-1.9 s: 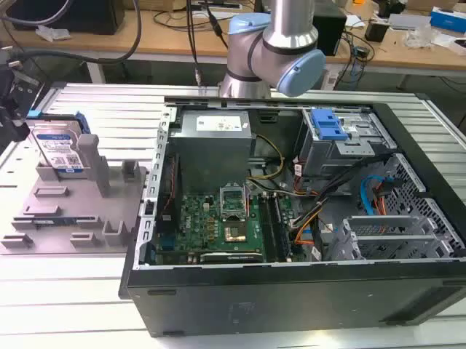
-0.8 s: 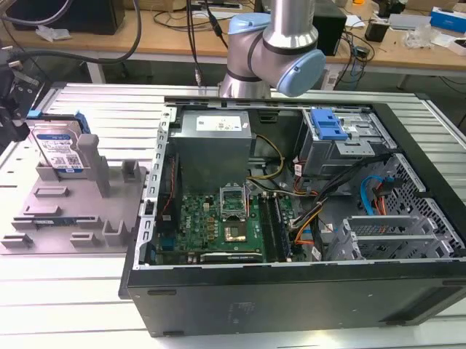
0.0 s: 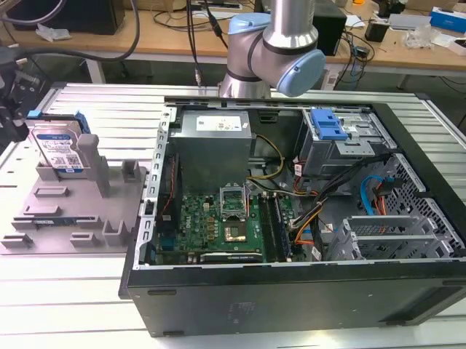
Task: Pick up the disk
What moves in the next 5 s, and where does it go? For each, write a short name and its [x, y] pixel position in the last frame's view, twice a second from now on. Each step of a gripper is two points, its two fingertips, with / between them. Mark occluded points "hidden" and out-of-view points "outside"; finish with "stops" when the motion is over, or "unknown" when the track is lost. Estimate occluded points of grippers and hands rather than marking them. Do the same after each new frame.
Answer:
black two-finger gripper: [26, 137]/[19, 140] [25, 138]/[17, 141] [25, 139]/[15, 142] [32, 136]/[7, 144] [39, 133]/[0, 147] [40, 133]/[0, 147] [39, 133]/[0, 147] [38, 132]/[1, 148] [37, 131]/[2, 149] [36, 130]/[6, 150] [36, 130]/[9, 150]

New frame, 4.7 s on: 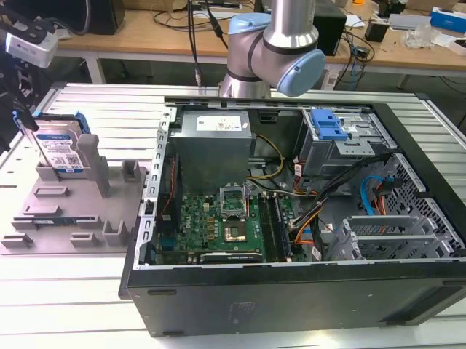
black two-finger gripper: [36, 130]/[7, 150] [35, 130]/[10, 150] [35, 130]/[13, 151] [35, 129]/[15, 150] [41, 120]/[21, 139] [48, 107]/[28, 125] [50, 103]/[30, 120] [50, 101]/[31, 118] [48, 101]/[30, 118] stops

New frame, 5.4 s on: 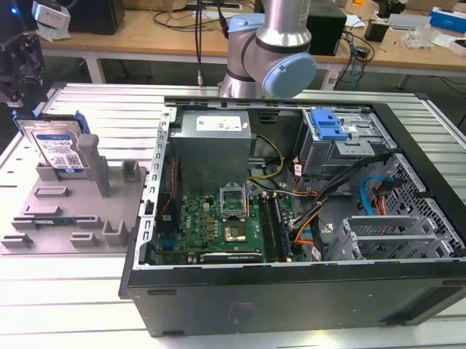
black two-finger gripper: [44, 100]/[27, 117] [41, 102]/[25, 119] [40, 104]/[24, 121] [40, 107]/[26, 124] [41, 109]/[27, 127] [42, 112]/[28, 129] [42, 113]/[28, 130] [42, 114]/[29, 131] [43, 115]/[30, 132] [44, 116]/[31, 134] [44, 118]/[32, 135]

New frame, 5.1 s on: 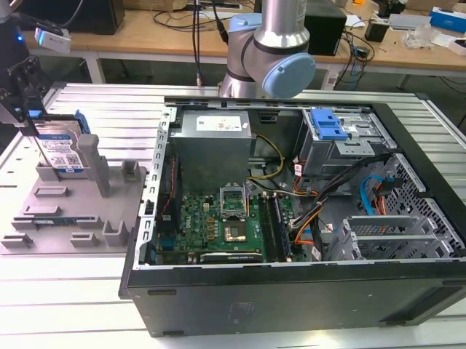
black two-finger gripper: [44, 118]/[32, 135] [45, 118]/[33, 136] [45, 119]/[34, 136] [45, 119]/[34, 136] [45, 121]/[34, 137] [43, 124]/[35, 136] [41, 127]/[36, 136] stops

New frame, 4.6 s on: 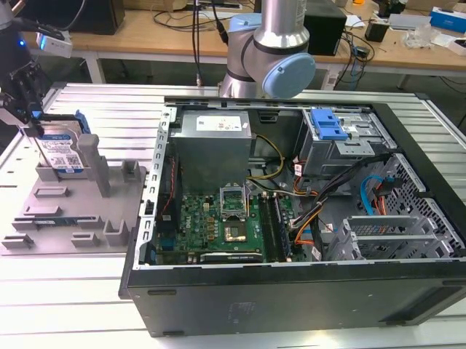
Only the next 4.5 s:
hard disk drive in blue caddy: [60, 148] [60, 147] [60, 145] [58, 142] [54, 133] [49, 124] [44, 113] [37, 100] [30, 84] [25, 72]
black two-finger gripper: [41, 128]/[36, 136] [41, 128]/[36, 136] [40, 126]/[36, 134] [38, 124]/[34, 132] [32, 113]/[29, 121] [27, 101]/[23, 109] [21, 89]/[17, 97] [13, 74]/[9, 82] [5, 56]/[4, 63] [0, 41]/[0, 48]

